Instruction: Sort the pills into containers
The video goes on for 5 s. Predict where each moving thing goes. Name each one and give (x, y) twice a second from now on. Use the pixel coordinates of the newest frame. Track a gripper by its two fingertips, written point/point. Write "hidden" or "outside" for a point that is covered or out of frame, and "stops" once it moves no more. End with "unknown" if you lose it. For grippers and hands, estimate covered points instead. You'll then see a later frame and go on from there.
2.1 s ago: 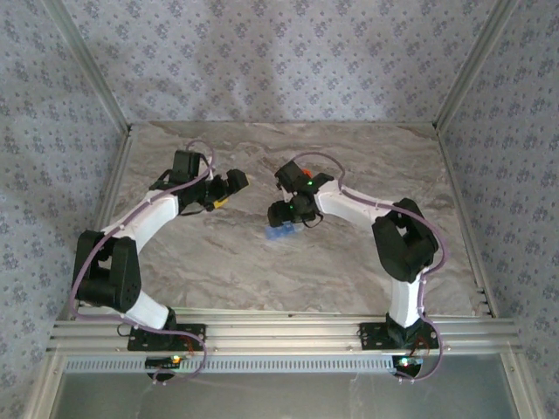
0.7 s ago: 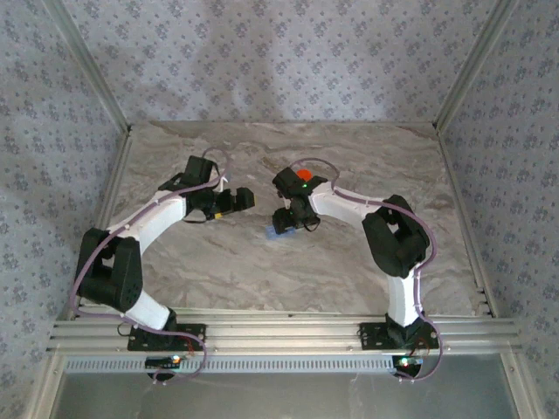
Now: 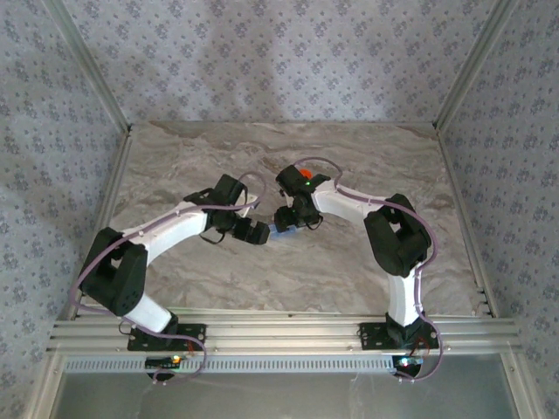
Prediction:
robot's left gripper: (239, 229)/(264, 237) (245, 234)/(269, 245) (245, 232)/(269, 244) (235, 221)/(261, 229) (236, 228)/(261, 236) (243, 235)/(267, 244) (246, 231)/(270, 240) (238, 217)/(262, 221) (236, 217)/(261, 219) (241, 228)/(265, 233) (242, 232)/(266, 236)

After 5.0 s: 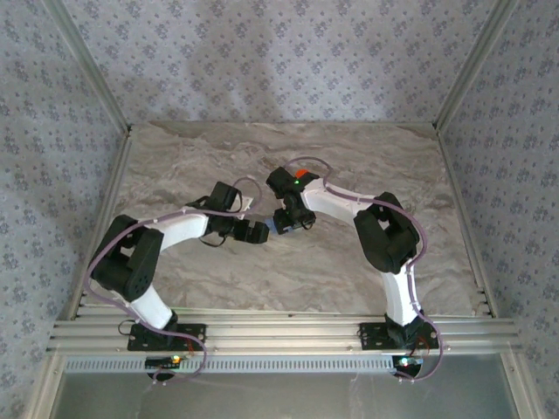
blue pill organizer: (283, 225) (283, 225) (283, 225) (283, 225) (283, 224) (285, 224) (285, 224) (288, 219) (292, 214) stops
robot's left gripper: (242, 232)/(266, 236) (244, 228)/(267, 229) (245, 223)/(268, 223) (238, 200)/(262, 200) (238, 207)/(262, 211) (239, 211)/(263, 216) (238, 211)/(262, 217) (243, 216)/(266, 225) (243, 216)/(267, 224) (228, 210)/(252, 210) (226, 211)/(250, 208)
robot's right gripper: (284, 231)/(301, 225) (284, 231)/(301, 225) (284, 231)/(301, 225) (283, 229)/(300, 224) (283, 227)/(302, 225) (284, 226)/(303, 224) (288, 224)/(309, 222) (291, 228)/(310, 226) (292, 226)/(313, 225) (286, 217)/(304, 213) (287, 225)/(301, 219)

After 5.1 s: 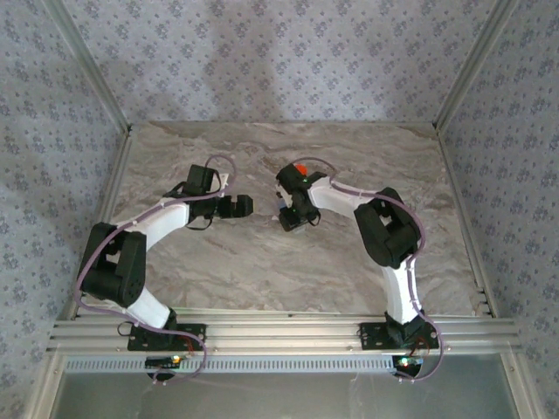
blue pill organizer: (287, 215) (270, 234) (279, 232) stops
robot's left gripper: (226, 210)/(250, 207) (225, 211)/(250, 208) (225, 210)/(249, 206) (234, 211)/(259, 212) (236, 218)/(261, 224) (241, 221)/(265, 231) (245, 228)/(268, 241) (245, 227)/(268, 240) (244, 221)/(267, 234) (241, 215)/(265, 227) (239, 213)/(263, 223)
robot's right gripper: (288, 227)/(300, 221) (272, 252)/(284, 240) (298, 241)/(314, 232) (299, 224)/(319, 221) (287, 227)/(307, 225) (287, 229)/(306, 227) stops

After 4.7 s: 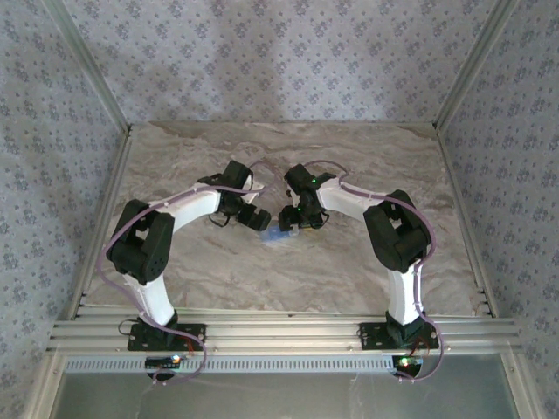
robot's left gripper: (240, 212)/(264, 223) (239, 213)/(263, 223) (240, 213)/(264, 221) (225, 205)/(250, 203) (223, 207)/(248, 204) (223, 206)/(247, 203) (221, 207)/(245, 202) (220, 207)/(244, 203) (220, 207)/(244, 203) (221, 205)/(245, 200) (220, 203)/(244, 198)
robot's right gripper: (286, 230)/(303, 228) (285, 229)/(303, 228) (283, 229)/(303, 225) (276, 233)/(296, 227) (275, 232)/(295, 226) (273, 233)/(293, 227) (274, 233)/(293, 227) (273, 233)/(292, 227) (278, 183)/(300, 182) (287, 152)/(311, 154) (290, 182)/(309, 180)

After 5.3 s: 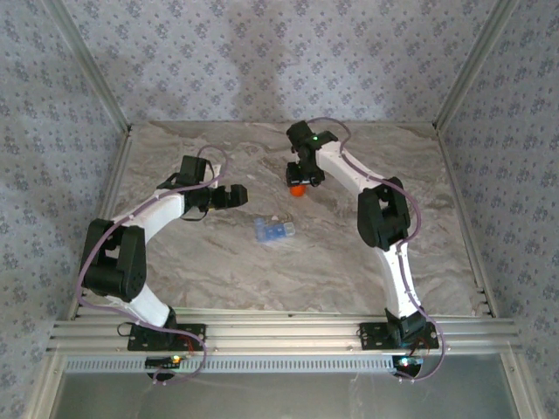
orange pill bottle: (298, 181) (293, 171) (288, 161) (285, 154) (280, 159) (271, 176) (266, 183) (265, 180) (265, 180) (266, 182) (287, 185)
robot's left gripper: (221, 203)/(245, 198) (226, 187)/(249, 181) (245, 172)/(264, 175) (268, 172)/(283, 185) (262, 163)/(280, 181) (254, 162)/(273, 182) (242, 160)/(264, 178) (218, 158)/(243, 157) (216, 178)/(240, 172) (211, 184)/(235, 178) (211, 183)/(235, 176)
robot's right gripper: (294, 184)/(307, 183) (294, 171)/(307, 171) (290, 162)/(302, 166) (286, 154)/(295, 159) (284, 163)/(293, 168) (282, 170)/(291, 174) (286, 169)/(294, 173) (280, 165)/(298, 169) (264, 169)/(283, 168) (253, 190)/(272, 180) (280, 186)/(290, 183)

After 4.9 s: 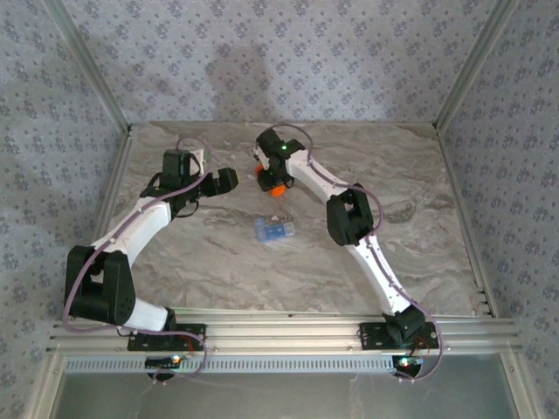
orange pill bottle: (270, 181) (334, 196) (333, 206) (327, 216) (323, 220) (312, 192) (295, 140) (283, 148) (278, 147) (276, 148) (273, 149)
robot's left gripper: (210, 184)/(235, 177) (215, 182)/(238, 175) (220, 181)/(243, 175) (220, 180)/(243, 174) (220, 180)/(243, 174) (253, 173)/(271, 174) (277, 161)/(290, 166) (279, 157)/(291, 160) (281, 156)/(290, 158) (280, 155)/(286, 156) (272, 159)/(280, 163)
robot's right gripper: (268, 186)/(276, 182) (327, 197)/(340, 198) (317, 219)/(335, 222) (315, 208)/(335, 212) (315, 214)/(328, 216) (305, 181)/(317, 184) (289, 127)/(299, 130) (276, 139)/(286, 142) (272, 137)/(281, 141) (271, 134)/(284, 141) (311, 111)/(325, 125)

